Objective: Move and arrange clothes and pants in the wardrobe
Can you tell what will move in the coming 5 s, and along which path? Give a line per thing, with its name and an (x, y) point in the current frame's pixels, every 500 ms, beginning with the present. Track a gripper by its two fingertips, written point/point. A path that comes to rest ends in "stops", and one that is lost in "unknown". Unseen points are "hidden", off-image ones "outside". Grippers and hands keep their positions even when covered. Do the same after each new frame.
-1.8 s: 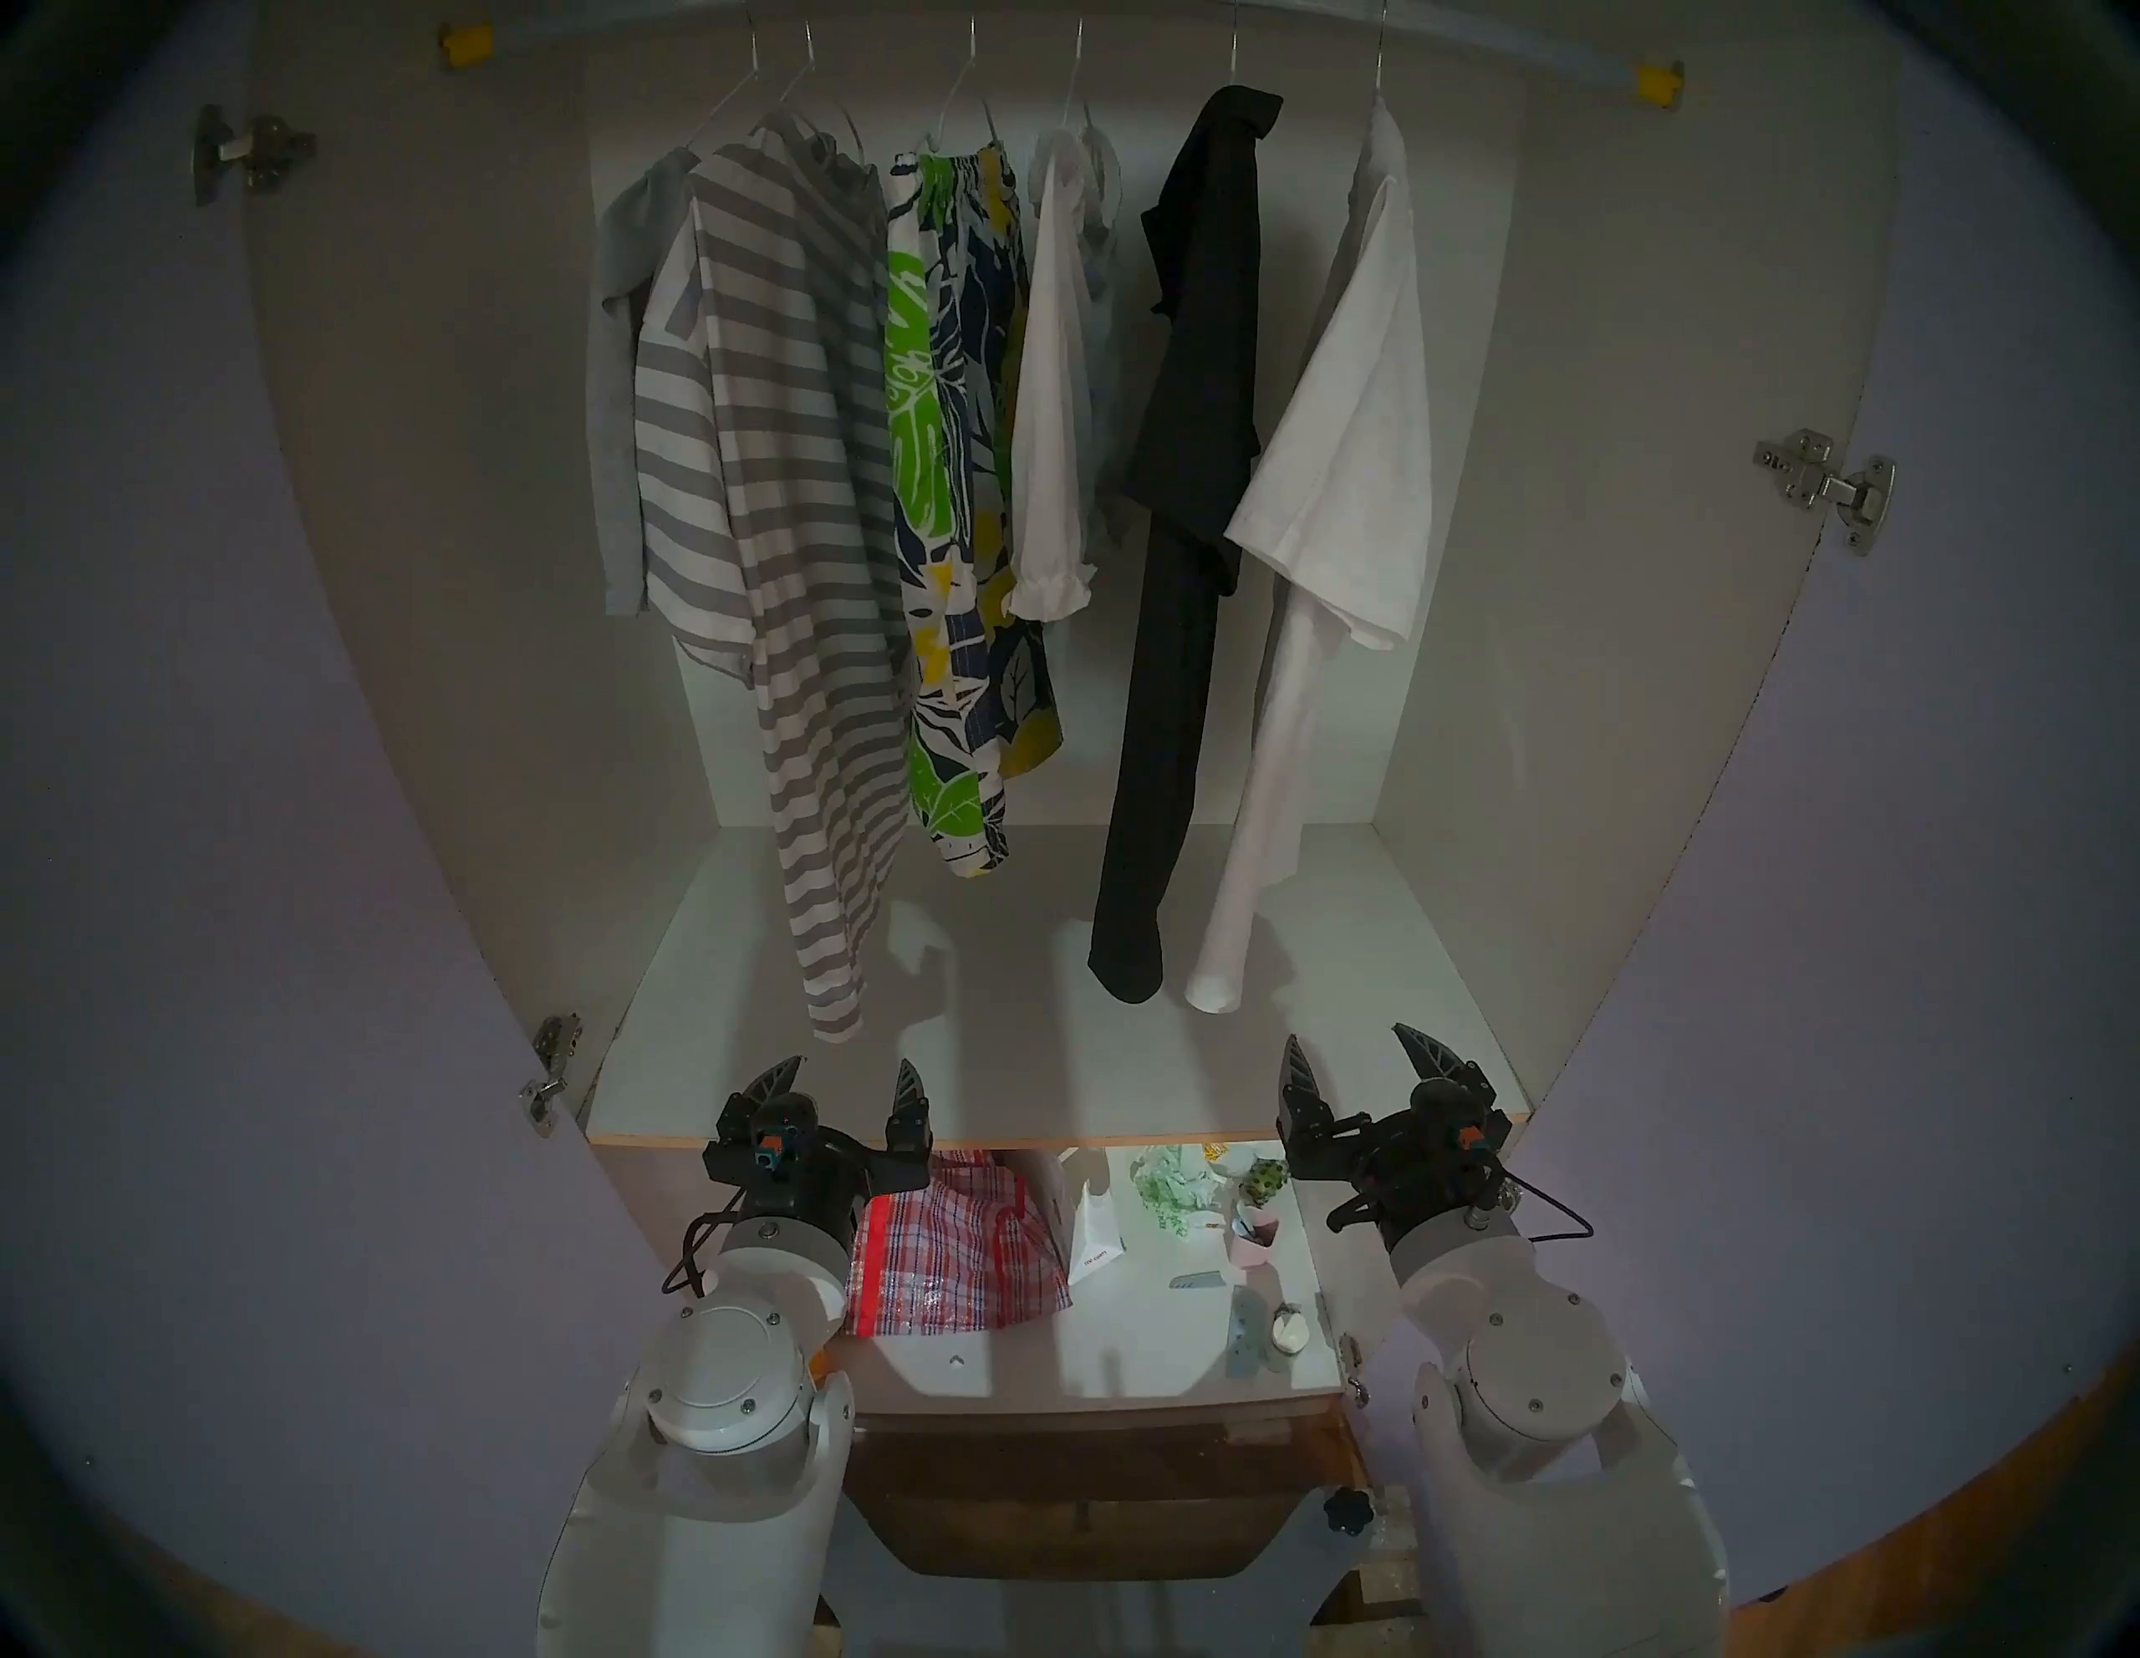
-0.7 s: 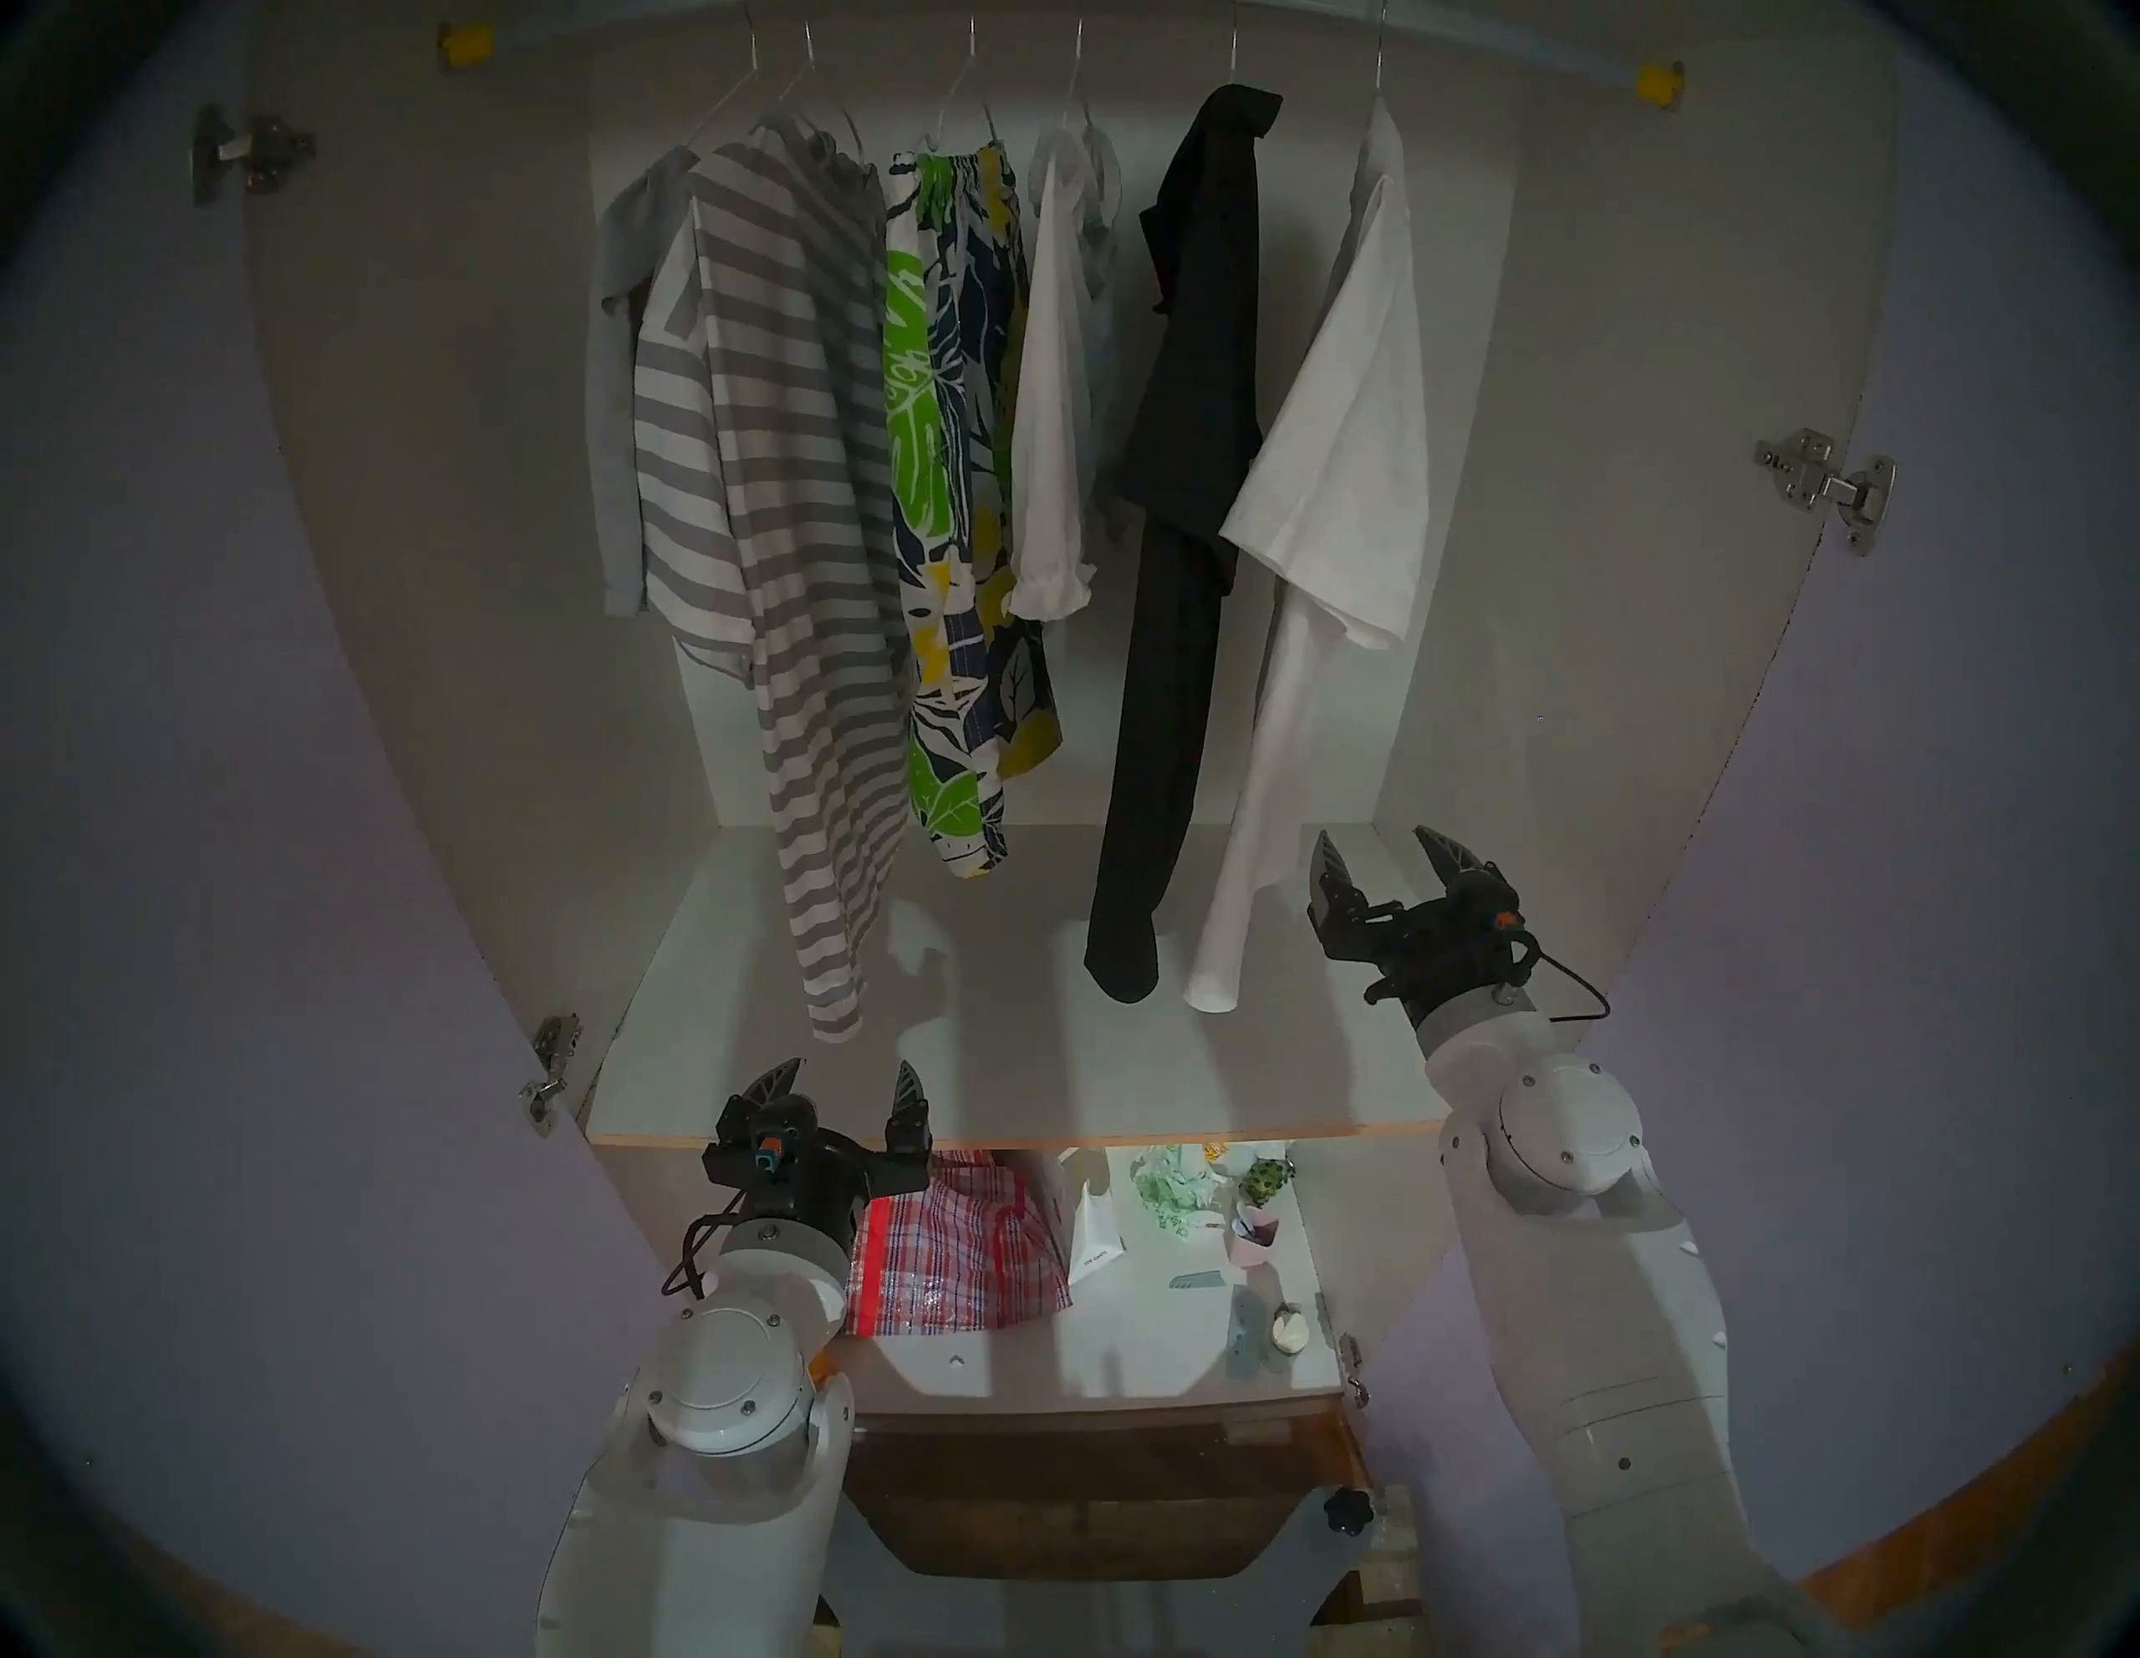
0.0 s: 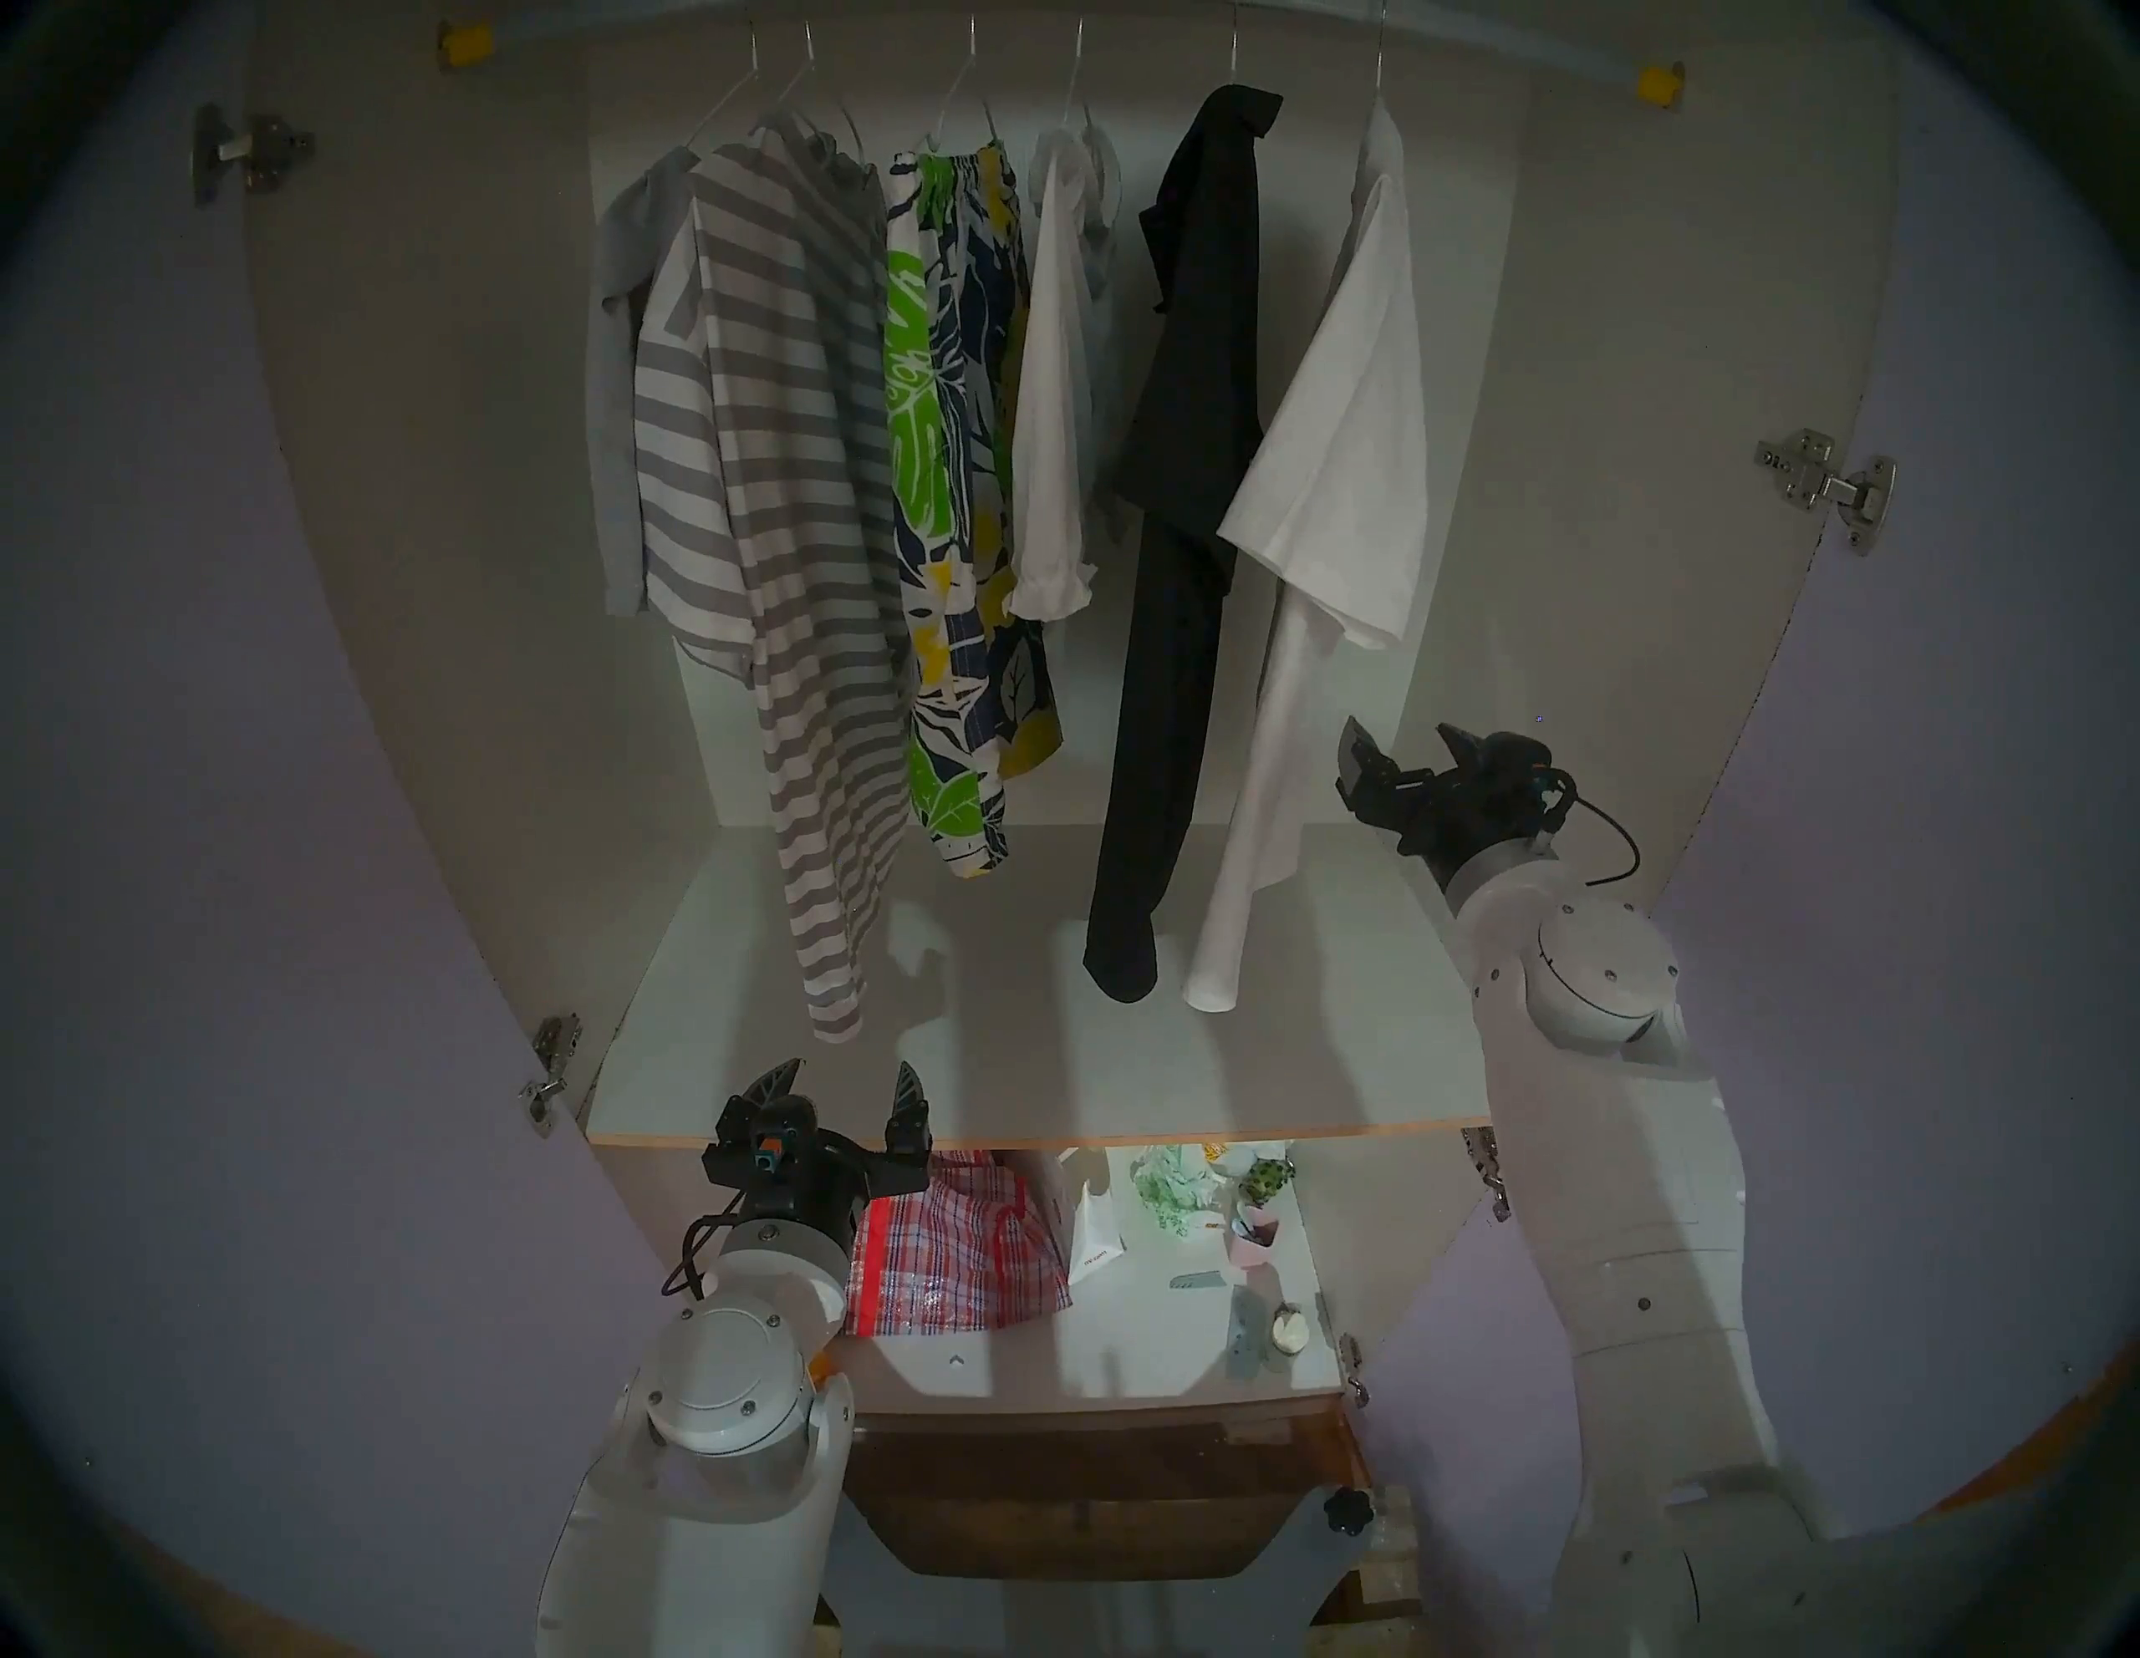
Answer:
white T-shirt: (1321, 535) (1317, 535) (1317, 535) (1317, 535) (1317, 535) (1317, 535) (1317, 535) (1317, 535) (1317, 535) (1309, 535) (1275, 529)
robot's right gripper: (1434, 741)/(1347, 735) (1391, 708)/(1304, 719) (1385, 724)/(1298, 733) (1386, 724)/(1298, 733) (1386, 724)/(1299, 733) (1450, 597)/(1361, 593) (1467, 604)/(1388, 600) (1435, 541)/(1351, 528) (1438, 528)/(1354, 515) (1378, 531)/(1299, 518) (1304, 530)/(1226, 522)

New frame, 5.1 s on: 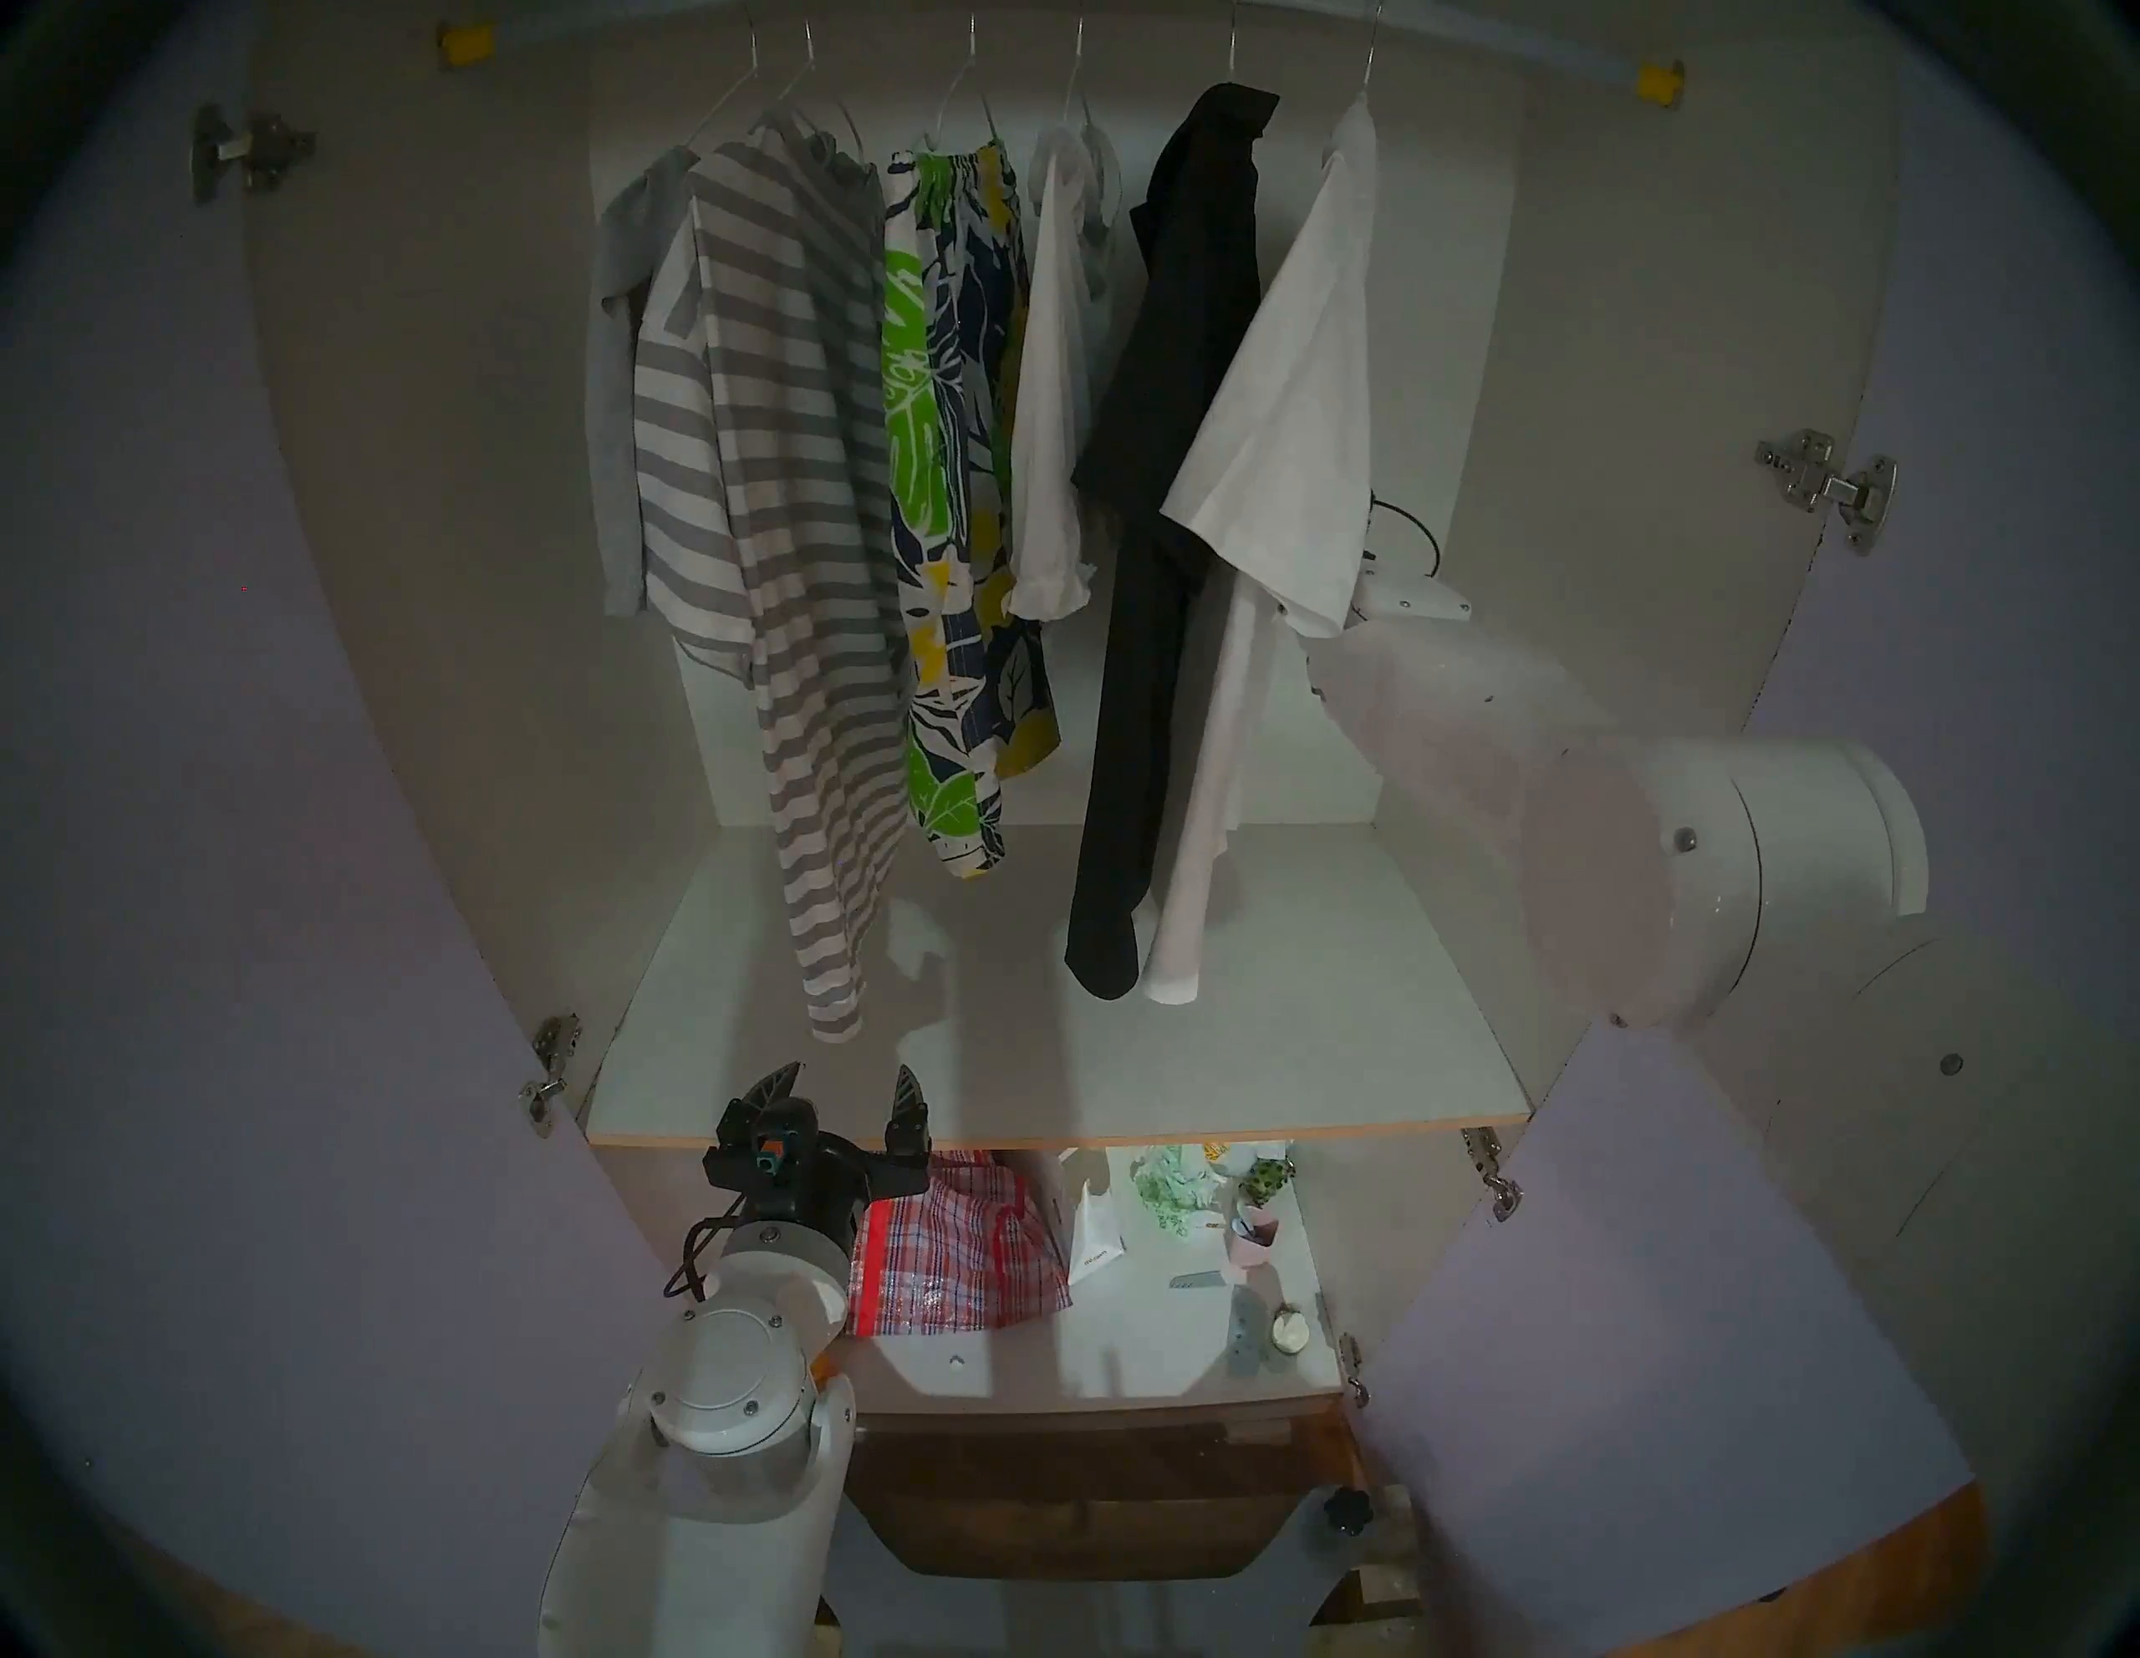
white T-shirt: (1267, 528) (1160, 503) (1053, 478) (915, 470) (865, 469) (875, 476) (871, 478) (922, 491) (967, 508) (974, 517) (984, 521)
black shirt: (1157, 532) (1064, 529) (970, 526) (833, 527) (778, 516) (772, 514) (777, 510) (816, 508) (866, 525) (892, 534) (915, 532)
small white and pale blue shirt: (1063, 371) (985, 354) (907, 338) (782, 333) (729, 339) (724, 344) hidden (755, 355) (803, 360) (837, 364) (861, 364)
green and navy leaf-print pants: (960, 505) (896, 501) (832, 496) (716, 493) (681, 491) (676, 494) (675, 495) (698, 496) (743, 503) (779, 505) (815, 505)
grey and white striped shirt: (782, 545) (763, 546) (744, 548) (657, 550) (645, 542) (637, 538) (645, 533) (655, 537) (689, 549) (714, 557) (751, 553)
plain grey shirt: (662, 388) (658, 388) (654, 388) (588, 388) (588, 388) (583, 393) (584, 394) (587, 394) (599, 392) (629, 386) (667, 382)
robot's right gripper: (1278, 528)/(1201, 521) (1166, 514)/(1088, 511) (1004, 534)/(922, 536) (803, 562)/(711, 571) (786, 619)/(701, 641) (783, 584)/(695, 609) (791, 660)/(708, 687) (938, 529)/(844, 546) (1110, 655)/(1018, 635) (1277, 572)/(1177, 544) (1214, 515)/(1125, 512)

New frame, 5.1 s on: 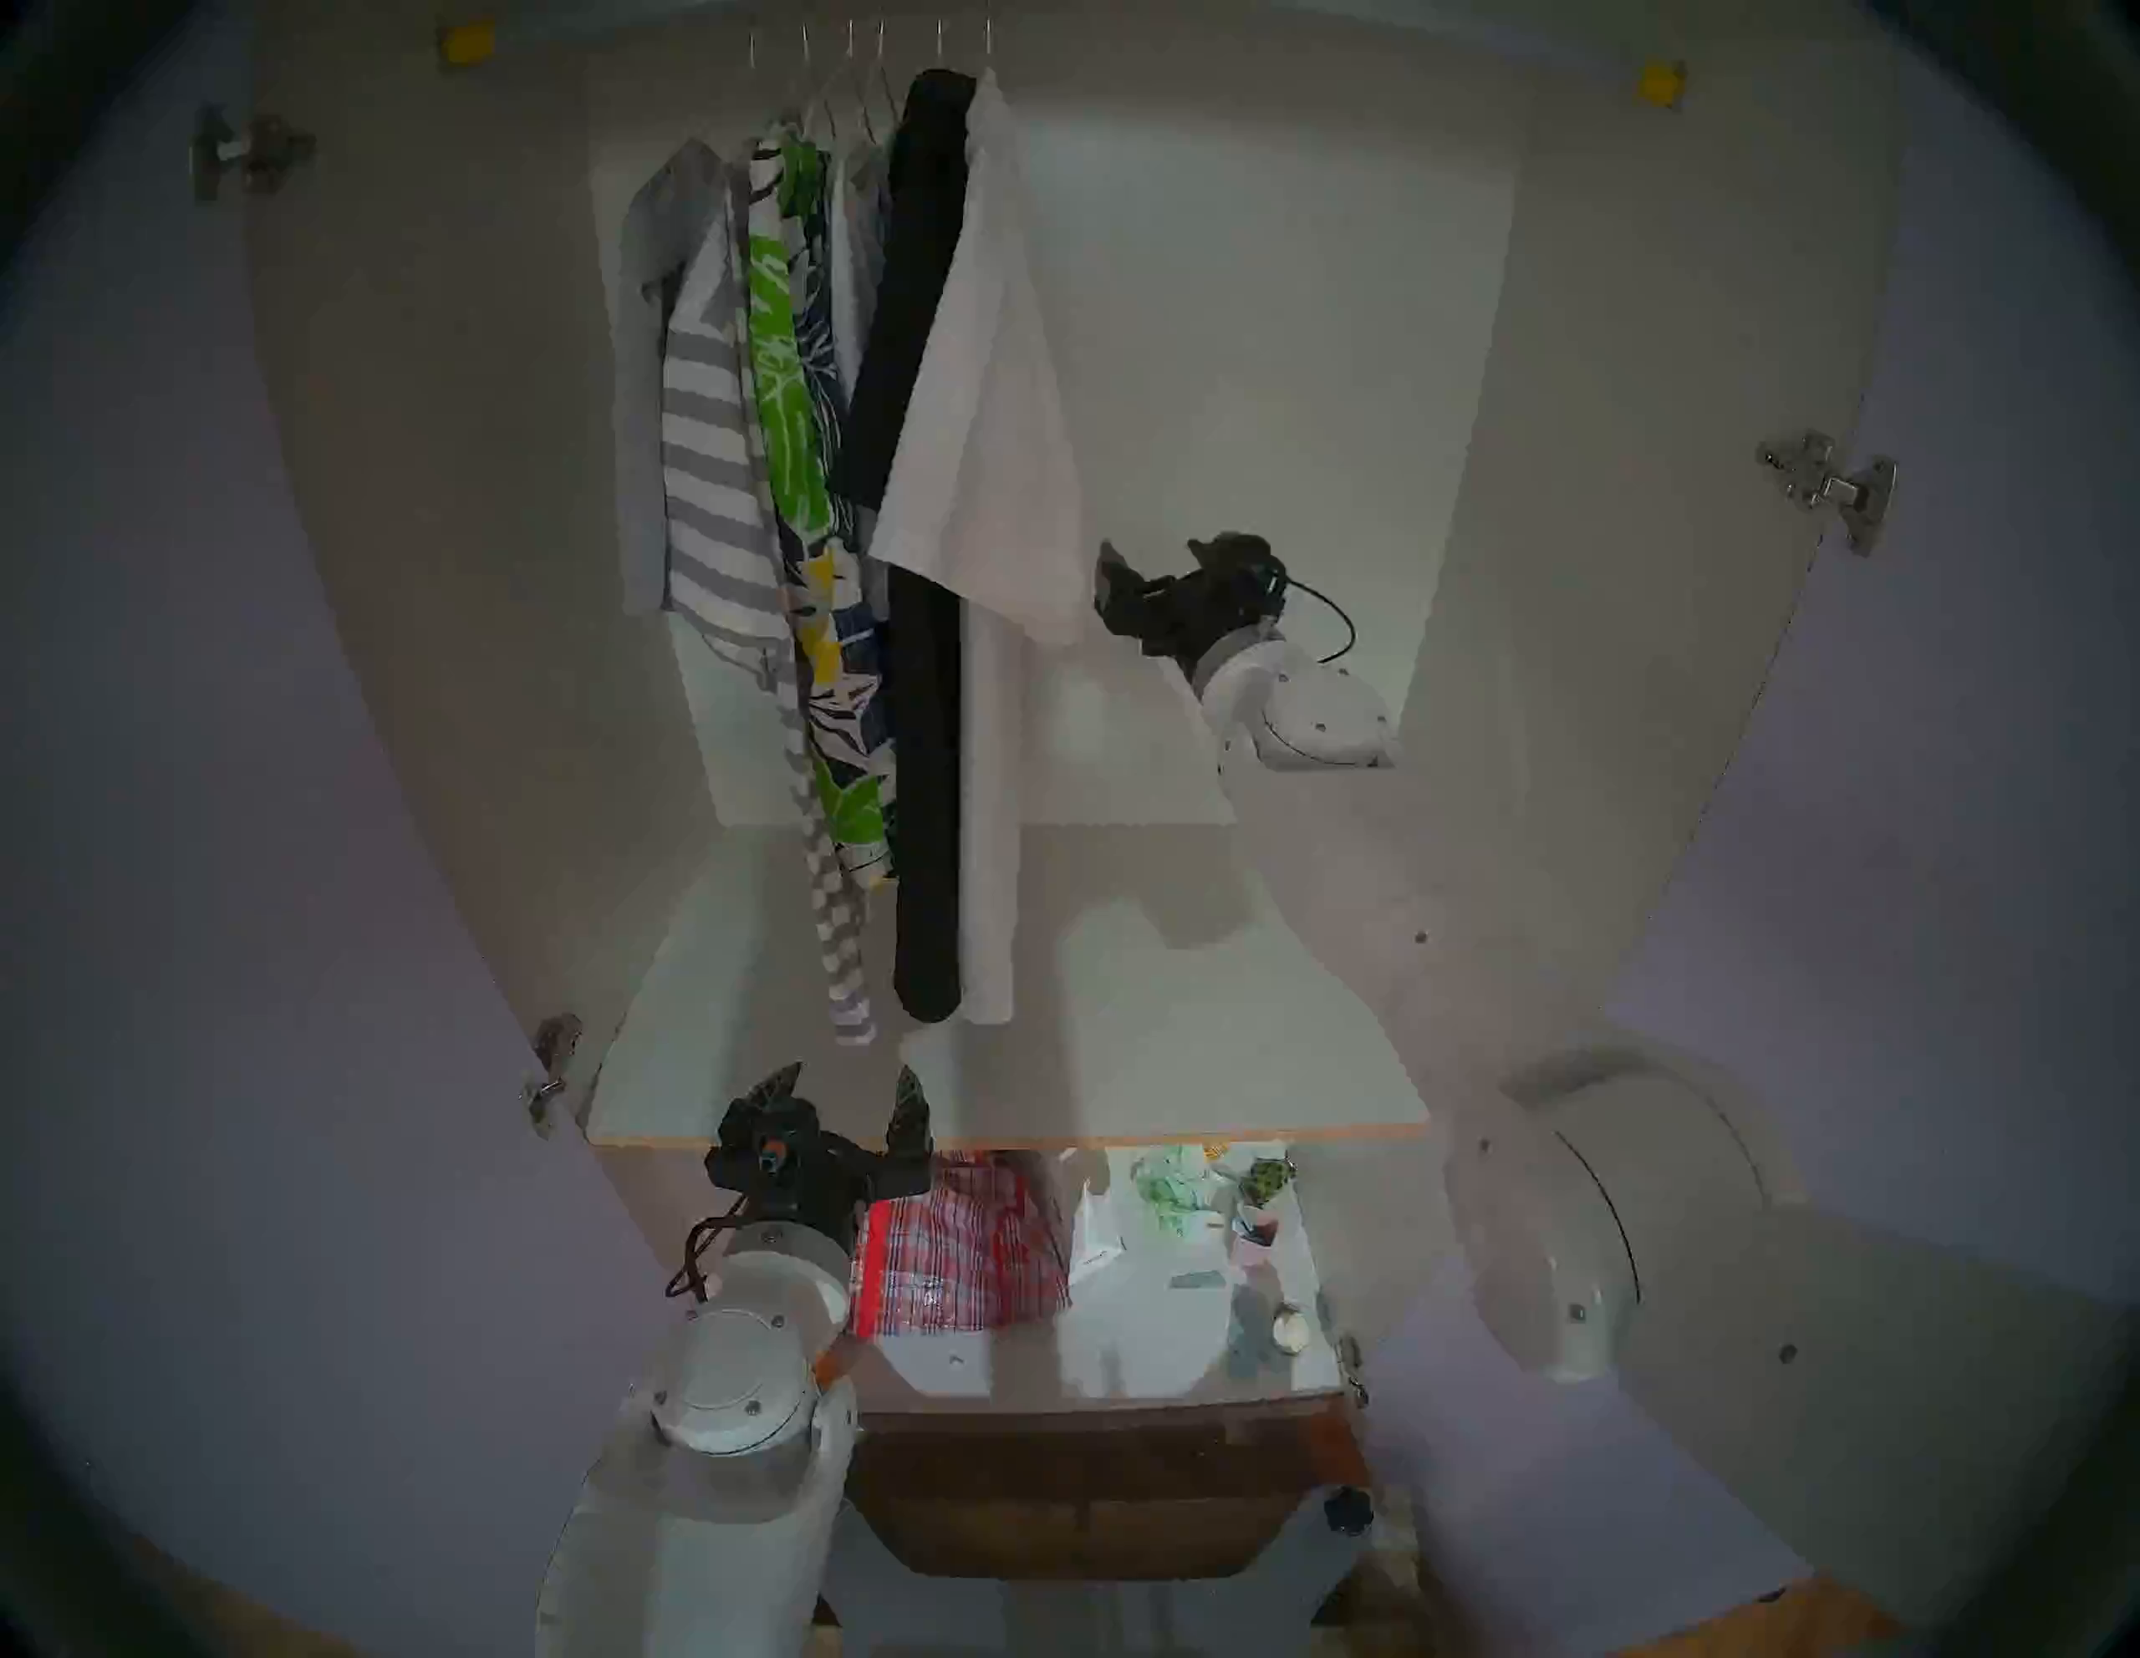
white T-shirt: (986, 521) (951, 505) (914, 494) (876, 491) (932, 508) (913, 517) (958, 516) (992, 514) (982, 513) (972, 512) (965, 513)
black shirt: (920, 532) (880, 525) (829, 519) (762, 511) (827, 525) (813, 539) (877, 532) (923, 526) (908, 529) (892, 533) (882, 537)
small white and pale blue shirt: (866, 364) (826, 360) (779, 356) (719, 351) (758, 359) (768, 358) (826, 358) (865, 358) (854, 359) (843, 360) (835, 361)
green and navy leaf-print pants: (823, 505) (787, 503) (738, 500) (669, 498) (725, 504) (717, 502) (785, 496) (833, 493) (816, 498) (799, 502) (787, 505)
grey and white striped shirt: (759, 552) (738, 552) (696, 547) (622, 535) (680, 546) (657, 554) (723, 547) (773, 542) (757, 545) (742, 547) (731, 550)
plain grey shirt: (675, 381) (657, 383) (623, 387) (568, 394) (602, 394) (582, 389) (640, 386) (685, 385) (675, 386) (665, 387) (654, 388)
robot's left gripper: (786, 1097)/(890, 1097) (787, 1098)/(890, 1098) (786, 1101)/(890, 1101) (787, 1099)/(890, 1099) (786, 1098)/(890, 1098) (787, 1098)/(890, 1098) (786, 1098)/(890, 1098) (787, 1096)/(890, 1097) (786, 1096)/(890, 1096) (909, 1064)/(1012, 1074) (1056, 1033)/(1147, 1047)
robot's right gripper: (1180, 548)/(1096, 548) (1028, 575)/(945, 578) (832, 553)/(740, 568) (873, 545)/(785, 555) (921, 426)/(841, 447) (1119, 402)/(1033, 427) (1214, 494)/(1119, 493) (1345, 641)/(1257, 638) (1420, 800)/(1339, 800) (1421, 882)/(1341, 878) (1421, 870)/(1341, 865)

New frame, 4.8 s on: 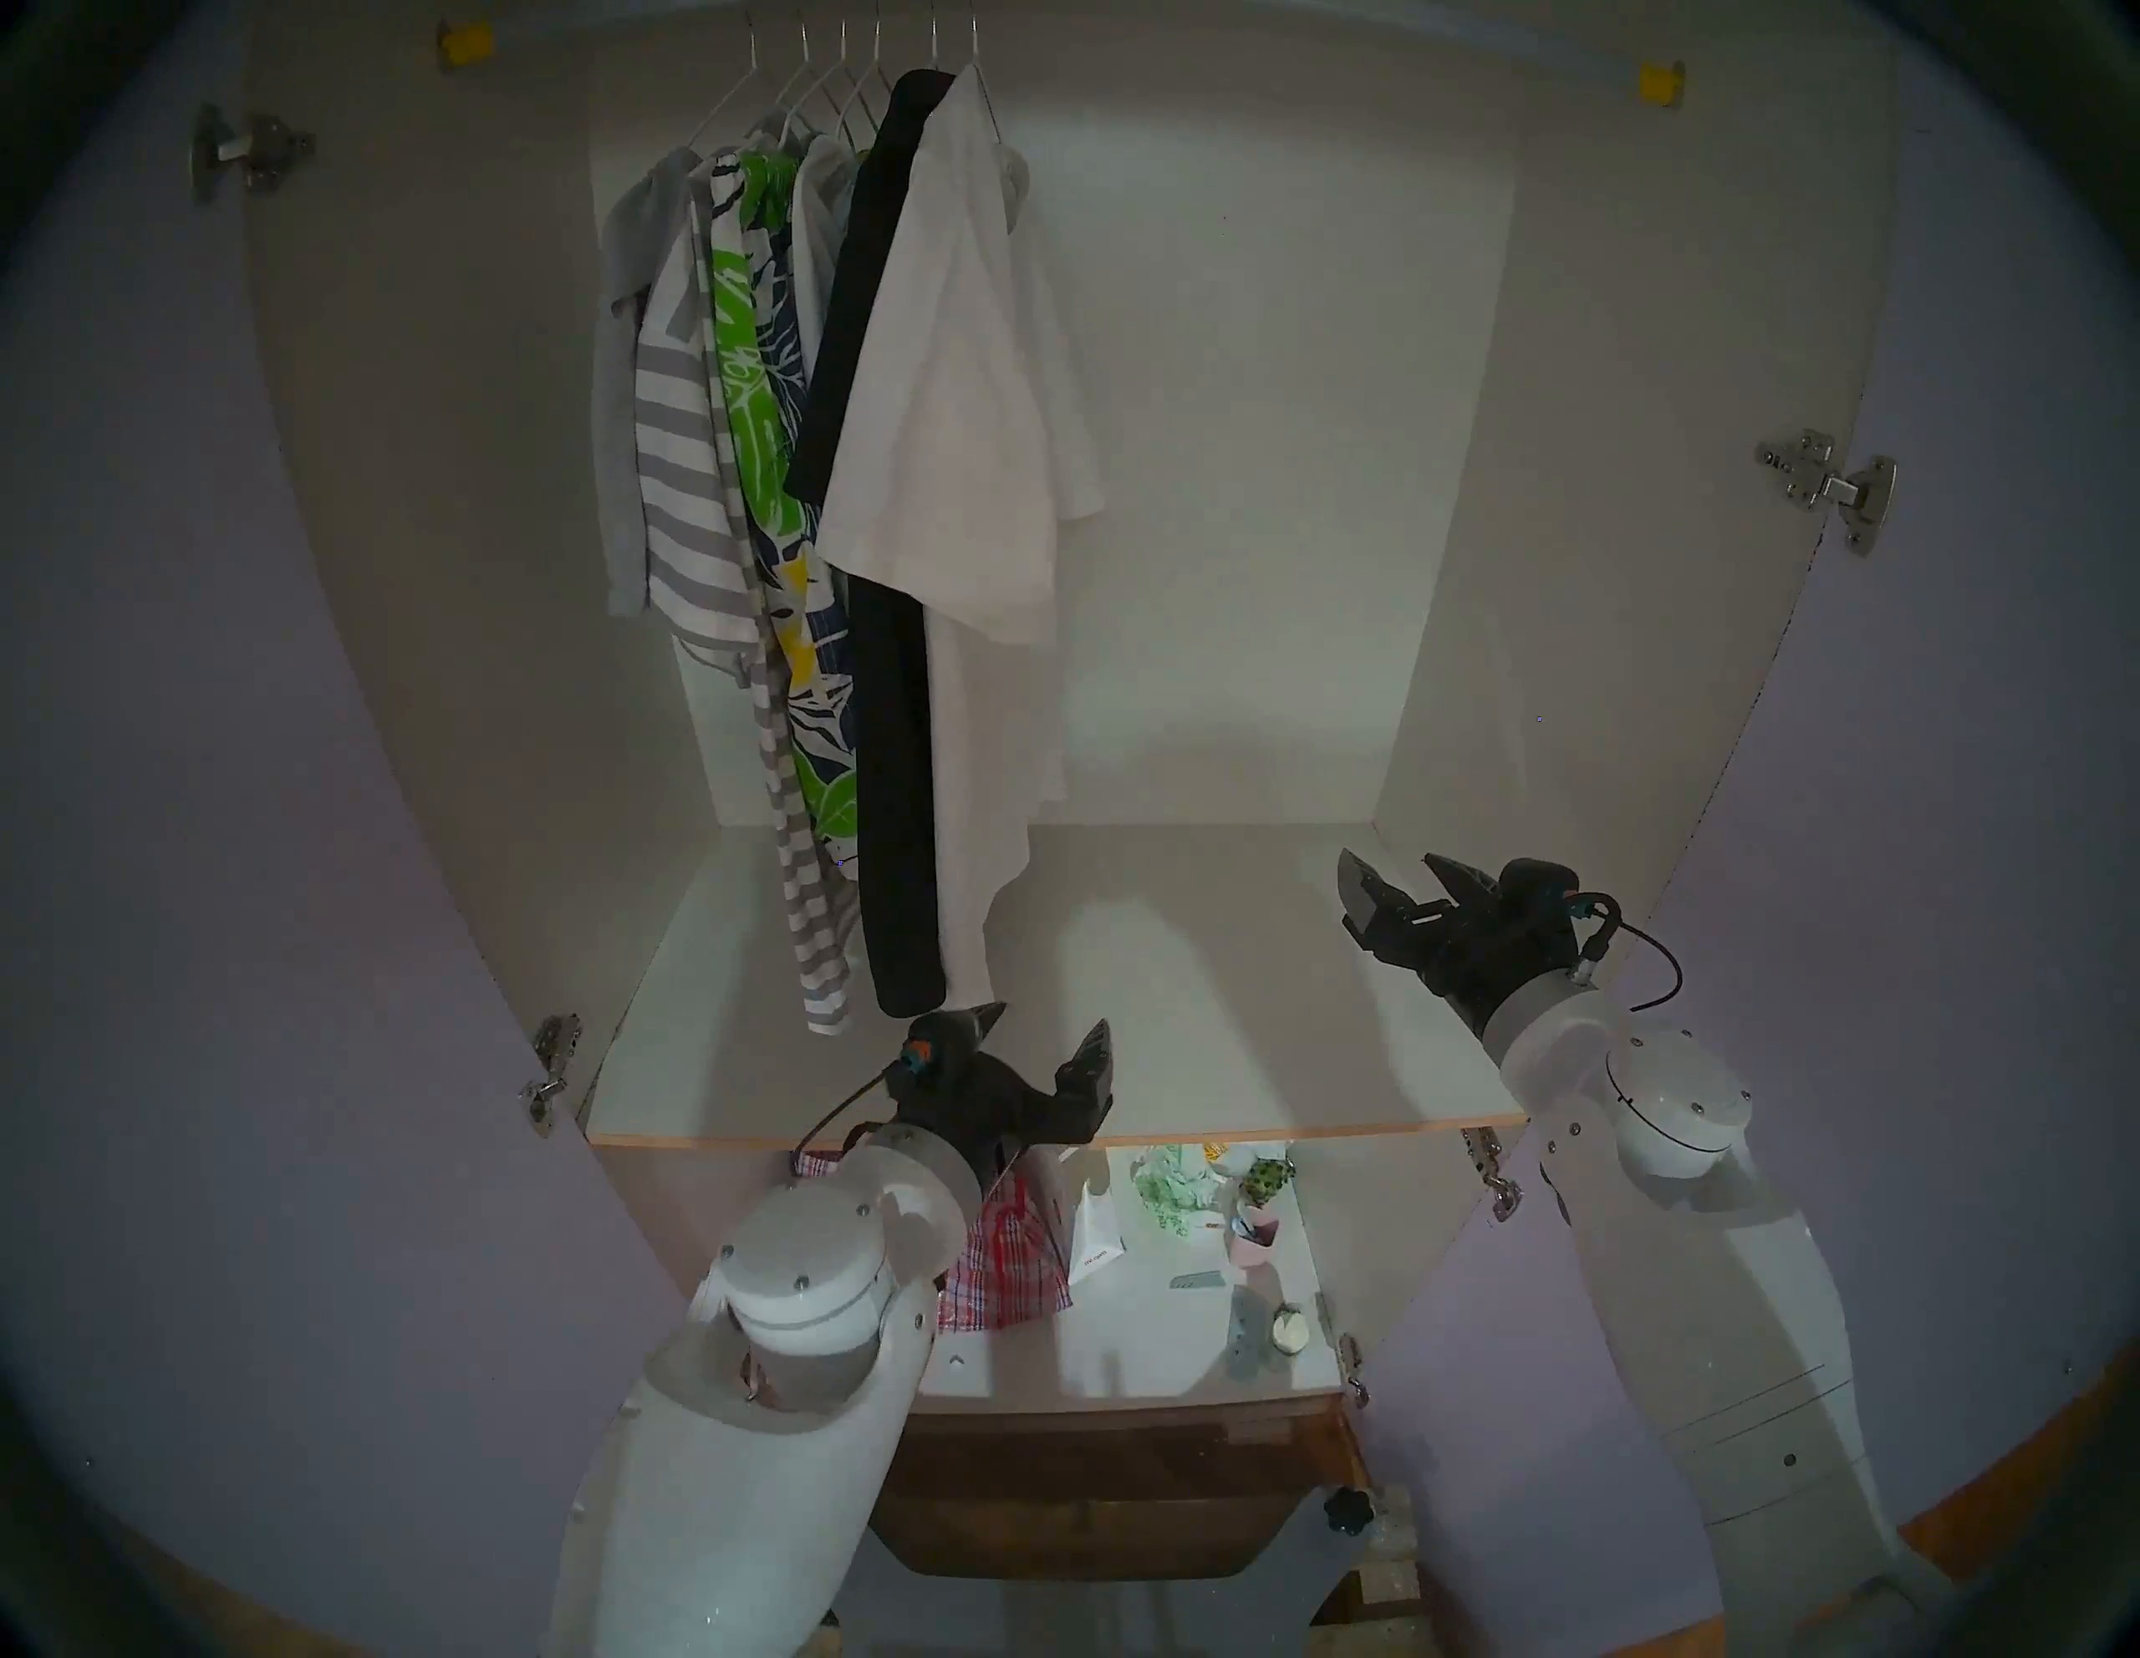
white T-shirt: (966, 511) (964, 514) (963, 515) (963, 515) (950, 507) (918, 488) (886, 468) (796, 459) (773, 463) (818, 470) (840, 487)
black shirt: (883, 535) (880, 540) (879, 542) (879, 542) (864, 535) (827, 518) (790, 501) (700, 493) (679, 494) (719, 495) (734, 505)
small white and pale blue shirt: (836, 361) (833, 361) (833, 361) (833, 361) (819, 359) (786, 356) (752, 352) (665, 346) (645, 347) (661, 356) (660, 360)
green and navy leaf-print pants: (789, 505) (784, 505) (782, 505) (782, 505) (770, 503) (737, 498) (705, 492) (611, 486) (588, 487) (613, 499) (611, 504)
grey and white striped shirt: (732, 548) (729, 554) (729, 555) (729, 555) (718, 552) (691, 544) (664, 536) (565, 529) (547, 534) (575, 540) (574, 542)
plain grey shirt: (659, 388) (648, 388) (646, 388) (648, 388) (640, 388) (620, 390) (599, 391) (512, 394) (494, 397) (527, 403) (527, 407)
robot's left gripper: (991, 1036)/(1089, 1050) (1142, 978)/(1233, 1000) (1177, 795)/(1278, 793) (1153, 720)/(1248, 737) (1026, 627)/(1115, 639) (935, 659)/(991, 673) (833, 622)/(915, 644) (662, 613)/(747, 631) (638, 630)/(723, 650) (756, 742)/(833, 737) (768, 905)/(840, 901)

